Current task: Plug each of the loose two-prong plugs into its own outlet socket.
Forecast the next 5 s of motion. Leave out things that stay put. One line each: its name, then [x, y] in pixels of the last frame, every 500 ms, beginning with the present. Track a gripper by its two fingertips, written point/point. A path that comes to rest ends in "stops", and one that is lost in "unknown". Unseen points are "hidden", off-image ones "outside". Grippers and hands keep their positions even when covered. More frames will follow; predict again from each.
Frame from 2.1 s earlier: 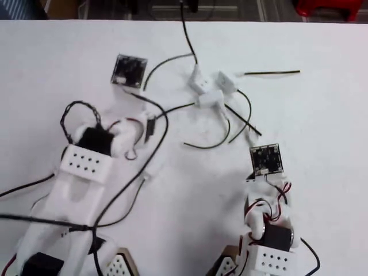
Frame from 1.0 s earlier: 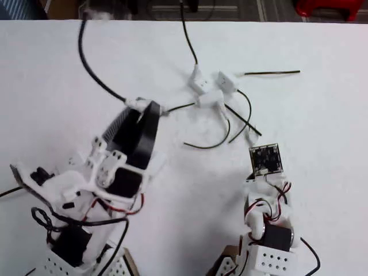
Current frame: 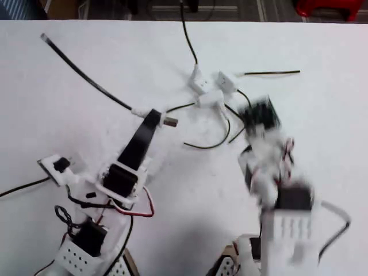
white two-prong plug with black cord: [153, 117] [152, 117] [147, 116] [141, 114] [140, 114] [147, 119] [149, 119] [150, 119] [151, 119] [161, 117] [161, 124]
left gripper: [151, 113]/[156, 110] [150, 113]/[156, 110] [146, 111]/[151, 108] [140, 109]/[145, 105] [139, 109]/[144, 105] [146, 112]/[151, 108] [148, 113]/[153, 109] [149, 113]/[154, 110] [149, 113]/[155, 110] [157, 114]/[165, 114] [156, 119]/[168, 122]
right gripper: [244, 150]/[259, 144] [205, 128]/[218, 117] [178, 118]/[190, 109] [156, 111]/[166, 104] [151, 109]/[161, 103] [157, 107]/[165, 100] [158, 106]/[165, 99] [159, 106]/[165, 98] [159, 105]/[164, 97] [200, 97]/[211, 88] [262, 118]/[277, 112]

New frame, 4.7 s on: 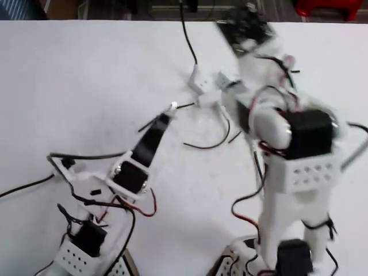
white two-prong plug with black cord: [164, 117] [159, 128] [107, 131] [74, 133] [68, 136] [63, 136] [66, 135] [79, 130] [93, 125] hidden hidden
white outlet socket with black cord: [154, 165] [154, 165] [154, 165] [153, 165] [146, 161] [134, 153] [131, 151] stops
left gripper: [160, 114]/[168, 115] [153, 122]/[167, 126] [100, 126]/[114, 126] [67, 130]/[81, 127] [61, 133]/[75, 129] [56, 134]/[70, 130] [59, 133]/[73, 129] [73, 127]/[86, 123] [86, 120]/[99, 118] [101, 113]/[111, 114] [123, 124]/[133, 128]
right gripper: [224, 92]/[239, 82] [287, 135]/[302, 131] [226, 149]/[241, 143] [173, 160]/[188, 153] [142, 156]/[155, 150] [135, 138]/[148, 132] [149, 124]/[162, 119] [189, 147]/[202, 143] [228, 169]/[241, 167] [237, 177]/[248, 175] [237, 178]/[248, 177]

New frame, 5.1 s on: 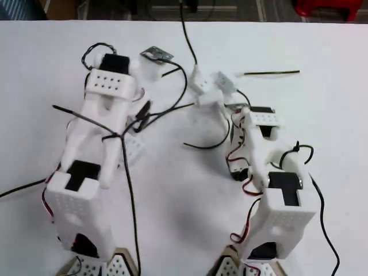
white outlet socket with black cord: [131, 150] [131, 150] [130, 150] [130, 150] [130, 150] [130, 150] [130, 150] hidden hidden [137, 108] [139, 108]
left gripper: [128, 128]/[137, 131] [127, 132]/[136, 135] [132, 138]/[141, 141] [132, 138]/[142, 141] [132, 139]/[142, 143] [131, 141]/[141, 144] [132, 142]/[142, 146] [132, 128]/[142, 132] [131, 115]/[142, 118] [136, 106]/[147, 109] [125, 105]/[142, 109]

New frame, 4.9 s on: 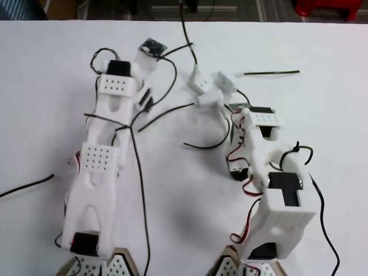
left gripper: [136, 107]/[148, 112] [81, 97]/[117, 98] [53, 152]/[83, 148] [46, 174]/[72, 168] [54, 174]/[76, 168] [62, 175]/[80, 168] [73, 176]/[93, 172] [85, 177]/[109, 176] [91, 179]/[117, 180] [88, 181]/[113, 182] [85, 184]/[108, 185]

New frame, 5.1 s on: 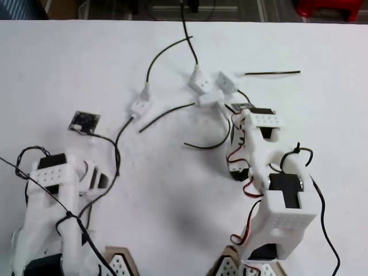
left gripper: [85, 184]/[107, 185] [96, 177]/[115, 179] [139, 169]/[154, 177] [169, 169]/[184, 183] [185, 174]/[203, 192] [171, 153]/[190, 171] [147, 130]/[172, 140] stops
right gripper: [237, 178]/[248, 177] [237, 178]/[248, 177] [238, 178]/[250, 177] [238, 178]/[250, 177] [238, 178]/[250, 177] [238, 178]/[250, 177] [237, 177]/[250, 176] [248, 124]/[270, 124] [245, 136]/[269, 138] [243, 138]/[264, 139] [249, 138]/[262, 138]

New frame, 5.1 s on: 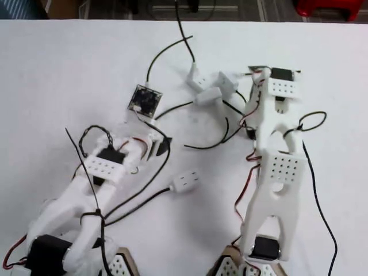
white two-prong plug with black cord: hidden hidden hidden hidden [247, 102] [273, 105] [281, 107] [262, 107] [266, 106] [258, 105] [267, 106]
left gripper: [147, 129]/[171, 139] [147, 129]/[171, 139] [144, 128]/[170, 137] [144, 128]/[170, 137] [153, 129]/[178, 141] [190, 97]/[219, 113] [217, 80]/[250, 102] [229, 87]/[267, 116] [235, 97]/[269, 127] [228, 81]/[265, 109] [235, 62]/[271, 87]
right gripper: [251, 137]/[262, 138] [252, 114]/[265, 115] [219, 105]/[232, 102] [231, 99]/[247, 93] [239, 98]/[252, 93] [266, 99]/[279, 97] [274, 100]/[288, 98] [256, 99]/[269, 97] [259, 98]/[272, 95] [252, 98]/[265, 97] [259, 99]/[273, 98]

